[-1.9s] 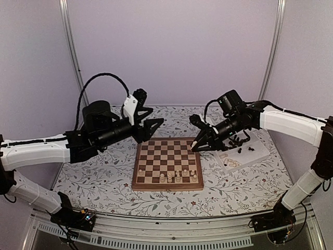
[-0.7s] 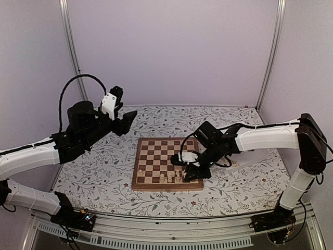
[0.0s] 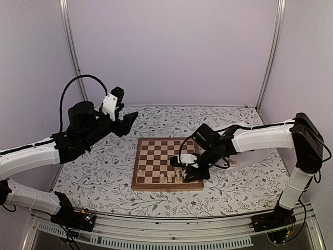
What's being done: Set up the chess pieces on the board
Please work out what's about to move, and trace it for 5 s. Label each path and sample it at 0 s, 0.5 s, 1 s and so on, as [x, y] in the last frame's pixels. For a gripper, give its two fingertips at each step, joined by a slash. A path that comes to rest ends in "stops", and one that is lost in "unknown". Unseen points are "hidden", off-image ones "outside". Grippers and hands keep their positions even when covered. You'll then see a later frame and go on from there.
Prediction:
white chess bishop: [235, 164] [235, 164] [235, 164] [235, 164] [235, 164] [235, 164] [235, 164] [235, 164] [235, 164] [229, 149] [224, 145]
robot's left gripper: [123, 106]/[137, 114] [124, 106]/[137, 114] [125, 106]/[138, 115] [126, 107]/[139, 116] [138, 92]/[155, 102] [151, 104]/[165, 113] [153, 106]/[166, 116] [154, 107]/[167, 116] [161, 112]/[173, 119] [186, 121]/[193, 123] [211, 135]/[217, 135]
robot's right gripper: [186, 181]/[185, 177] [185, 181]/[185, 177] [186, 181]/[185, 176] [187, 169]/[186, 158] [237, 103]/[245, 93] [237, 144]/[239, 140] [235, 161]/[238, 157] [236, 164]/[237, 161] [237, 163]/[238, 161] [230, 146]/[231, 144] [222, 143]/[223, 141]

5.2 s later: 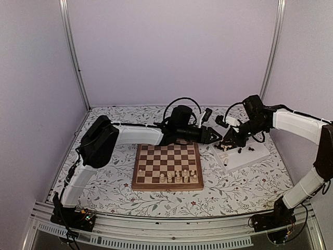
white chess bishop: [223, 146] [224, 147] [225, 145] [226, 143] [220, 141] [183, 126] [155, 151] [154, 171] [154, 177] stops
white chess pawn: hidden hidden hidden [229, 156] [236, 155] [239, 156] stops
robot's left gripper: [216, 138]/[221, 138] [222, 137]/[225, 137] [222, 138]/[223, 138] [223, 139]/[223, 139] [220, 141]/[221, 141] [187, 119]/[188, 120] [148, 155]/[149, 157] [153, 171]/[154, 173] [155, 175]/[156, 177] [155, 176]/[157, 179] [151, 167]/[157, 174]
robot's right gripper: [223, 143]/[223, 141] [223, 143]/[224, 141] [224, 142]/[224, 140] [227, 149]/[228, 144] [230, 146]/[231, 144] [231, 153]/[232, 151] [230, 150]/[231, 148] stops

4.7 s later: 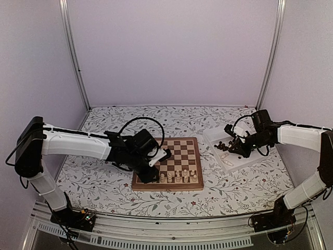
white chess pawn: hidden hidden hidden [209, 141] [209, 141] [206, 139] [203, 128] [207, 123] [209, 124] [200, 126] [188, 133]
robot's left gripper: [154, 175]/[158, 180] [157, 143]/[164, 151] [191, 126]/[198, 132] [202, 137]/[207, 140] [206, 140]/[209, 142] [206, 141]/[207, 142] [197, 122]/[198, 123] [204, 123]/[205, 124] [208, 123]/[209, 124] [205, 125]/[209, 127] [132, 103]/[143, 107]
robot's right gripper: [230, 150]/[231, 149] [225, 140]/[225, 139] [212, 146]/[212, 144] [207, 146]/[207, 144] [207, 146]/[207, 144] [209, 148]/[209, 141] [218, 124]/[216, 121] [214, 123]/[211, 123] [212, 124]/[211, 124] [211, 124]/[210, 124] [189, 133]/[189, 131]

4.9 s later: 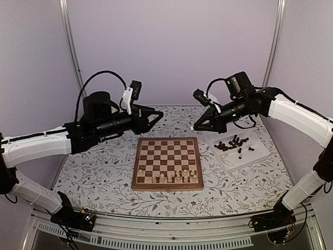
white chess pawn: [193, 128] [176, 146] [167, 160] [168, 164] [170, 166] [170, 166] [170, 166] [170, 167] [171, 170] stops
robot's left gripper: [154, 111]/[163, 114] [104, 118]/[118, 122] [105, 121]/[118, 125] [106, 121]/[119, 126] [128, 131]/[135, 136] [162, 153]/[167, 160] [170, 156]/[174, 162] [169, 164]/[171, 166] [172, 168]/[173, 169] [172, 170]/[173, 171] [172, 171]/[172, 172]
robot's right gripper: [195, 128]/[195, 127] [174, 144]/[174, 143] [168, 160]/[168, 158] [169, 168]/[169, 163] [174, 151]/[174, 144] [222, 144]/[224, 138] [221, 143]/[223, 137] [221, 144]/[223, 138] stops

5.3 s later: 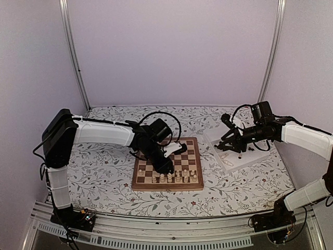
white chess pawn: [240, 156] [240, 156] [240, 156] [240, 156] [240, 156] [240, 156] [241, 156] hidden [239, 137] [218, 133] [216, 134]
robot's left gripper: [171, 171]/[172, 174] [168, 165]/[172, 170] [168, 143]/[172, 149] [163, 139]/[168, 146] [163, 138]/[168, 145] [163, 139]/[168, 146] [163, 140]/[168, 147] [163, 141]/[168, 148] [175, 127]/[180, 131] [207, 128]/[212, 130] [213, 131]/[216, 133]
robot's right gripper: [220, 146]/[222, 139] [220, 146]/[222, 139] [232, 142]/[235, 137] [239, 154]/[243, 151] [238, 156]/[243, 153] [239, 158]/[244, 155] [242, 157]/[245, 155] [244, 157]/[246, 156] [240, 139]/[241, 137] [219, 135]/[220, 133] [214, 138]/[214, 135]

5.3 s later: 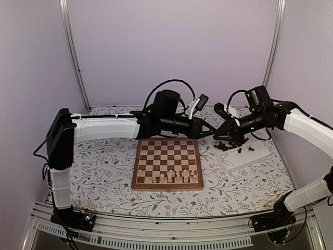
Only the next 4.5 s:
white chess pawn: [215, 134] [212, 136] [200, 138] hidden hidden hidden [162, 172] stops
robot's left gripper: [214, 131]/[216, 132] [214, 131]/[215, 132] [199, 132]/[200, 133] [159, 156]/[161, 158] [159, 162]/[160, 164] [163, 166]/[164, 167] [164, 169]/[165, 170] [164, 170]/[165, 172] [164, 169]/[166, 172] [164, 151]/[169, 157]
robot's right gripper: [214, 137]/[214, 135] [214, 137]/[214, 135] [217, 147]/[218, 138] [222, 155]/[225, 146] [221, 157]/[224, 148] [221, 157]/[224, 148] [221, 158]/[223, 149] [221, 158]/[223, 150] [221, 158]/[223, 150] [228, 152]/[231, 145]

